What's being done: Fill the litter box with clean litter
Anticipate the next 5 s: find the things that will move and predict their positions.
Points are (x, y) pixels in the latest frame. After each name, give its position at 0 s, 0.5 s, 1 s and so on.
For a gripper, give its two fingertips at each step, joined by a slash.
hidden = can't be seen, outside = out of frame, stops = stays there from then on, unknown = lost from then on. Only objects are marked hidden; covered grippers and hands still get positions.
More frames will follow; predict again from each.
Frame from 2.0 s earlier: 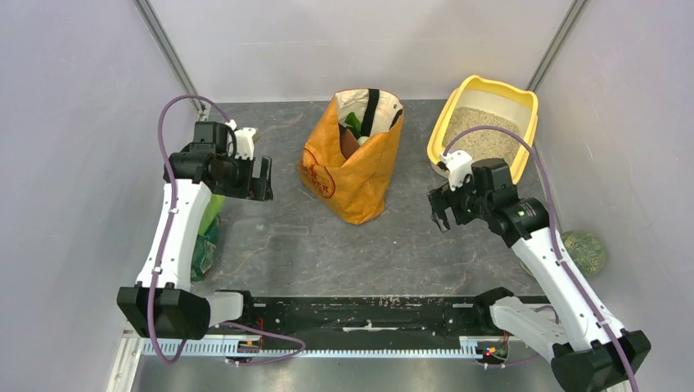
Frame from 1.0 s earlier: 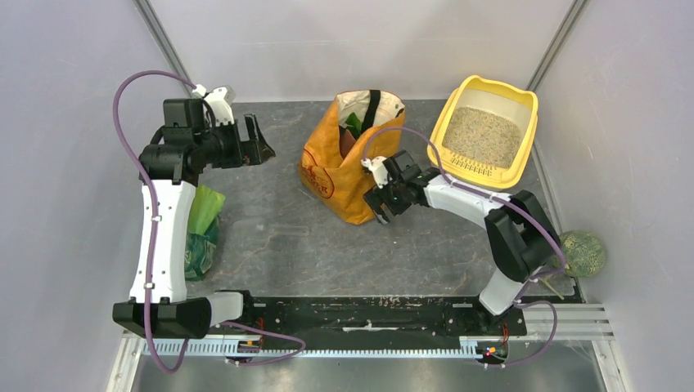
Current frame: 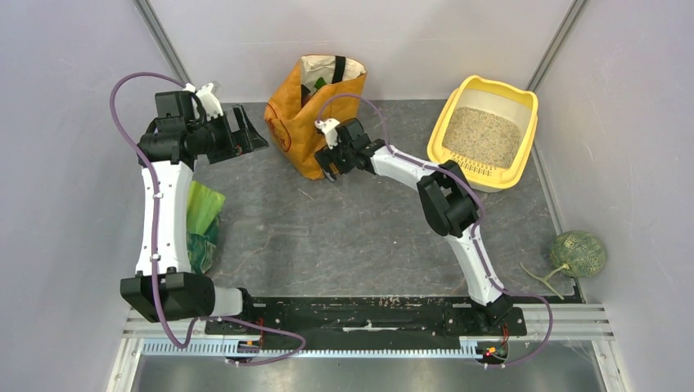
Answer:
yellow litter box: (484, 132) (484, 132) (484, 132) (484, 132) (484, 132) (484, 132) (478, 138) (465, 154) (446, 175) (430, 196) (423, 206)
robot's left gripper: (242, 152)/(267, 143) (251, 150)/(273, 144) (252, 148)/(274, 142) (253, 150)/(275, 144) (255, 151)/(276, 145) (255, 152)/(276, 146) (254, 152)/(276, 146) (254, 152)/(276, 146) (254, 152)/(276, 146) (255, 151)/(276, 145) (257, 156)/(278, 149)
robot's right gripper: (326, 175)/(344, 159) (394, 169)/(413, 156) (484, 149)/(493, 150) (482, 139)/(488, 139) (467, 151)/(473, 150) (462, 160)/(467, 160) (455, 169)/(460, 169) (439, 188)/(443, 189) (418, 209)/(422, 210) (400, 235)/(404, 236) (398, 248)/(403, 248)

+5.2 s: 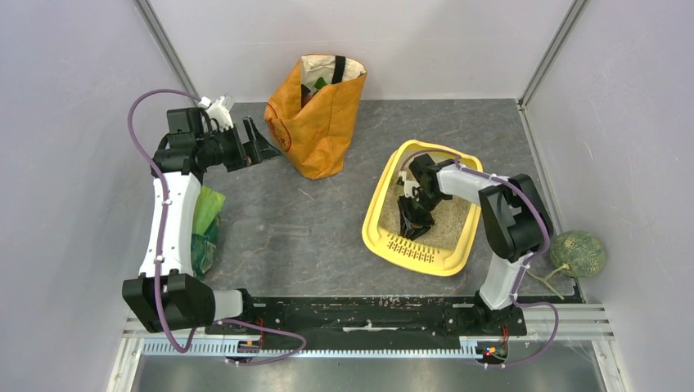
green litter bag: (201, 232) (201, 232) (201, 232) (201, 232) (201, 232) (201, 232) (201, 232) (209, 227) (264, 218) (278, 210) (279, 209)
black bag clip: hidden hidden hidden hidden hidden (180, 237) (180, 237) (188, 234) (239, 226) (248, 208) (248, 207)
clear plastic scoop: (281, 230) (281, 230) (281, 230) (281, 230) (281, 230) (281, 230) (281, 230) (281, 230) (327, 238) (340, 246) (340, 247)
robot's left gripper: (259, 160)/(280, 153) (263, 165)/(283, 159) (297, 190)/(315, 190) (236, 182)/(265, 186) (217, 193)/(242, 206) (167, 199)/(200, 205) (178, 224)/(202, 228) (200, 220)/(200, 220) (264, 209)/(264, 209) (275, 192)/(278, 196) (257, 164)/(274, 182)
robot's right gripper: (401, 241)/(407, 242) (405, 220)/(417, 220) (404, 208)/(428, 202) (409, 210)/(430, 197) (402, 204)/(420, 188) (401, 207)/(419, 190) (398, 201)/(415, 184) (398, 203)/(416, 186) (398, 204)/(416, 187) (393, 199)/(410, 183) (370, 183)/(385, 167)

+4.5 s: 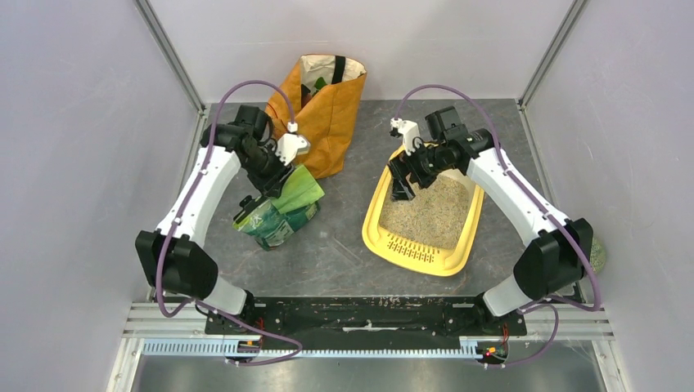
green litter bag: (279, 209) (279, 209) (272, 206) (261, 202) (257, 178) (286, 176) (295, 181) stops
black bag clip: (248, 207) (248, 207) (243, 208) (234, 210) (257, 188) (294, 171) (309, 166) stops
robot's left gripper: (272, 187)/(280, 196) (259, 164)/(275, 181) (286, 182)/(295, 192) (258, 176)/(258, 176) (243, 156)/(243, 156) (267, 162)/(267, 162) (276, 162)/(274, 149) (238, 126)/(247, 107) (234, 127)/(254, 123) stops
robot's right gripper: (392, 198)/(409, 182) (369, 184)/(384, 168) (371, 185)/(388, 169) (371, 183)/(388, 168) (368, 178)/(385, 163) (367, 176)/(384, 160) (361, 171)/(378, 156) (347, 158)/(362, 143) (311, 170)/(323, 149) (315, 168)/(323, 155) (313, 164)/(318, 155)

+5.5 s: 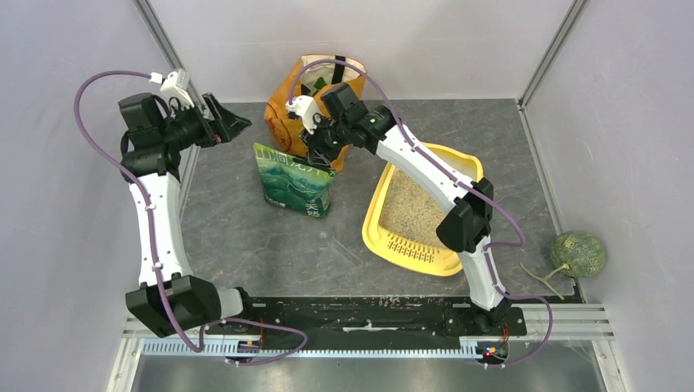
black bag clip: (311, 164) (312, 162) (322, 163) stops
robot's left gripper: (228, 126)/(249, 121) (218, 113)/(237, 105) (220, 118)/(239, 109) (220, 118)/(239, 109) (221, 119)/(240, 110) (222, 121)/(240, 112) (222, 121)/(240, 112) (235, 127)/(253, 132) (258, 140)/(268, 160) stops
robot's right gripper: (311, 159)/(314, 154) (310, 156)/(313, 151) (310, 163)/(316, 150) (308, 160)/(319, 137) (320, 161)/(330, 143) (323, 158)/(325, 154) (321, 158)/(323, 153) (318, 158)/(321, 153) (319, 158)/(321, 153) (316, 155)/(323, 141) (318, 157)/(326, 143)

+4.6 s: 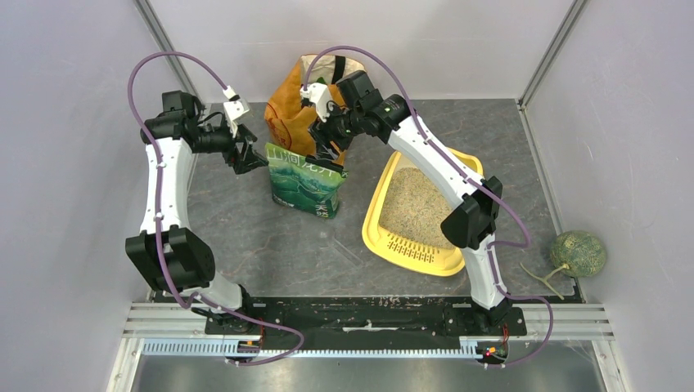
black bag clip: (325, 164) (325, 164) (325, 163) (323, 163) (316, 153) (285, 189) (263, 229) (263, 235) (264, 242) stops
robot's left gripper: (258, 141)/(268, 162) (258, 140)/(268, 161) (258, 139)/(268, 161) (258, 139)/(268, 160) (247, 129)/(262, 145) (194, 99)/(218, 101) (185, 108)/(209, 105) (189, 109)/(212, 106) (236, 121)/(255, 119) (260, 139)/(277, 133) (270, 148)/(283, 139)
robot's right gripper: (317, 156)/(325, 140) (319, 157)/(326, 144) (320, 158)/(325, 148) (322, 154)/(322, 154) (317, 140)/(317, 140) (276, 174)/(276, 174) (264, 234)/(264, 234) (257, 245)/(263, 224) (283, 171)/(296, 151) (337, 164)/(358, 164) (325, 161)/(342, 168)

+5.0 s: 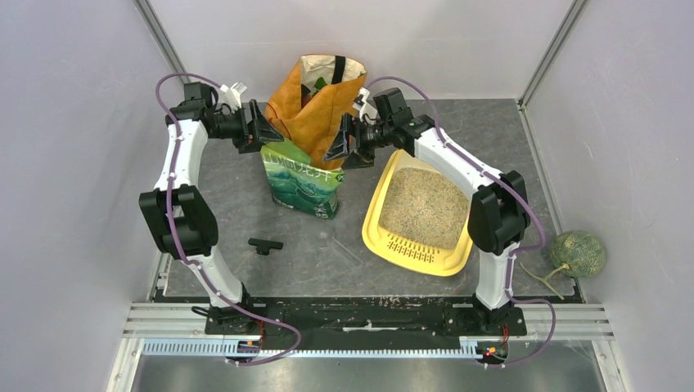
robot's left gripper: (271, 147)/(283, 139) (278, 141)/(281, 138) (280, 139)/(280, 139) (279, 139)/(279, 139) (278, 138)/(278, 138) (276, 141)/(276, 141) (277, 142)/(277, 142) (277, 142)/(277, 142) (265, 124)/(277, 145) (282, 117)/(288, 148) (298, 133)/(298, 143)
robot's right gripper: (324, 160)/(341, 167) (325, 157)/(340, 164) (325, 161)/(340, 165) (320, 163)/(328, 167) (324, 159)/(324, 159) (319, 165)/(326, 161) (314, 149)/(326, 138) (307, 148)/(310, 145) (306, 138)/(306, 138) (302, 145)/(302, 145) (302, 145)/(302, 145)

